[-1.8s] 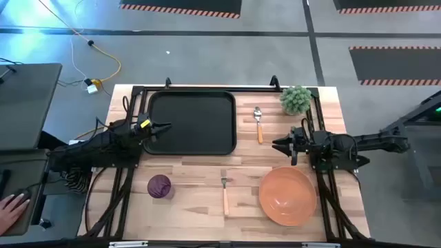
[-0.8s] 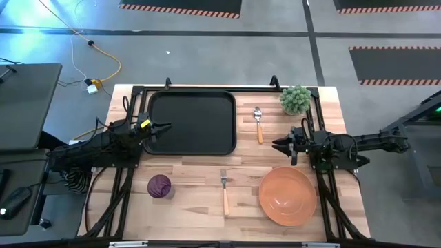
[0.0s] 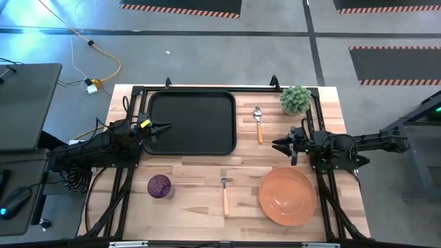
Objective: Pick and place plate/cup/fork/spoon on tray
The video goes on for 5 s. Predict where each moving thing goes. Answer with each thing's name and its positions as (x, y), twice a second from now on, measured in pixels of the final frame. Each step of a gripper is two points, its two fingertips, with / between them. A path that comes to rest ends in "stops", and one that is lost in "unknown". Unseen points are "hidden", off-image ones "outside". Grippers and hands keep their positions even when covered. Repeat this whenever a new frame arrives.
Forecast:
robot's right gripper: (272, 146)/(272, 142) (272, 146)/(272, 142) (272, 146)/(272, 142) (272, 146)/(272, 142) (272, 144)/(272, 141) (280, 126)/(280, 124) (299, 106)/(300, 102) (298, 96)/(302, 93) (277, 112)/(283, 111) (266, 121)/(273, 120) (258, 126)/(265, 124)

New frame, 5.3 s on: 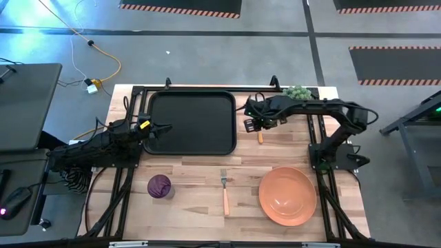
spoon with orange handle: (258, 125) (258, 125) (258, 125) (258, 125) (259, 125) (257, 123) (245, 116) (227, 105) (222, 97) (227, 96) (225, 107)
robot's right gripper: (257, 127)/(264, 126) (256, 127)/(262, 126) (255, 125)/(261, 123) (256, 127)/(262, 126) (258, 127)/(259, 126) (258, 125)/(258, 125) (241, 117)/(242, 117) (225, 106)/(225, 106) (220, 98)/(221, 98) (227, 95)/(227, 95) (222, 113)/(223, 113)

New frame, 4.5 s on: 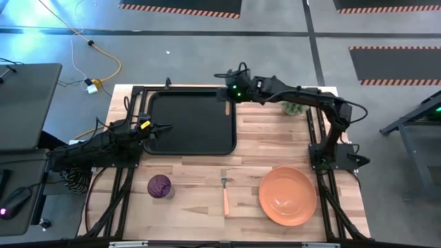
spoon with orange handle: (227, 96) (225, 107) (224, 119) (224, 123) stops
robot's right gripper: (227, 95)/(227, 95) (222, 113)/(223, 113) (222, 121)/(223, 121) (224, 124)/(225, 124) (224, 125)/(225, 125) stops

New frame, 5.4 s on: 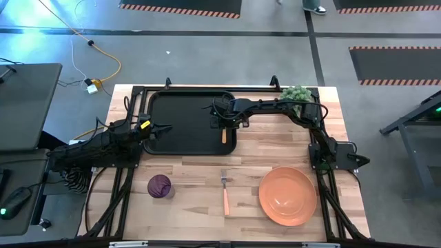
robot's left gripper: (172, 126)/(172, 127) (172, 126)/(172, 127) (168, 123)/(169, 124) (164, 108)/(165, 109) (166, 93)/(169, 95) (164, 78)/(169, 79) (163, 92)/(168, 92) (160, 101)/(166, 101) (154, 111)/(159, 111) (148, 119)/(154, 119) (144, 122)/(149, 122)
robot's right gripper: (223, 127)/(228, 127) (222, 126)/(227, 125) (220, 118)/(225, 117) (222, 106)/(227, 105) (232, 91)/(237, 89) (251, 72)/(256, 69) (257, 68)/(261, 65) (257, 71)/(262, 67) stops

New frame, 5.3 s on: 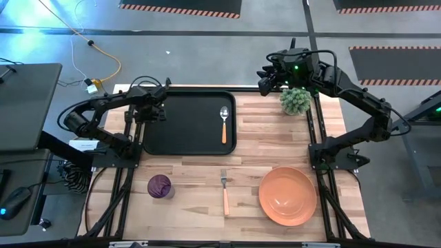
spoon with orange handle: (224, 125) (225, 125) (225, 125) (227, 124) (234, 124) (244, 126) (248, 123) (251, 123) (254, 123) stops
black tray: (191, 123) (192, 123) (192, 123) (194, 122) (200, 122) (209, 121) (213, 120) (216, 120) (218, 120) stops
robot's left gripper: (143, 123)/(149, 123) (144, 126)/(149, 126) (146, 126)/(150, 125) (149, 126)/(154, 125) (157, 124)/(161, 123) (163, 123)/(167, 122) (168, 125)/(172, 125) (171, 125)/(175, 124) (176, 122)/(180, 122) stops

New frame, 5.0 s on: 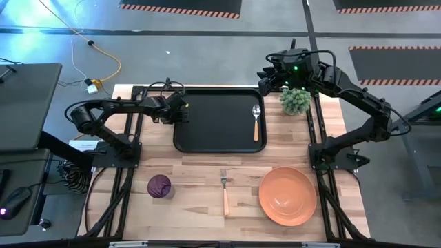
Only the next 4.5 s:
robot's left gripper: (176, 121)/(181, 121) (175, 121)/(181, 121) (172, 116)/(178, 116) (178, 106)/(183, 106) (184, 100)/(185, 101) (185, 109)/(184, 111) (182, 111)/(180, 112) (180, 113)/(180, 115) (176, 113)/(178, 115) (176, 113)/(178, 115)
robot's right gripper: (258, 73)/(263, 70) (258, 73)/(263, 70) (258, 73)/(263, 70) (253, 84)/(257, 80) (242, 101)/(245, 99) (223, 126)/(225, 123) (218, 126)/(219, 123) (210, 141)/(212, 139) (211, 164)/(215, 163) (211, 183)/(216, 182)

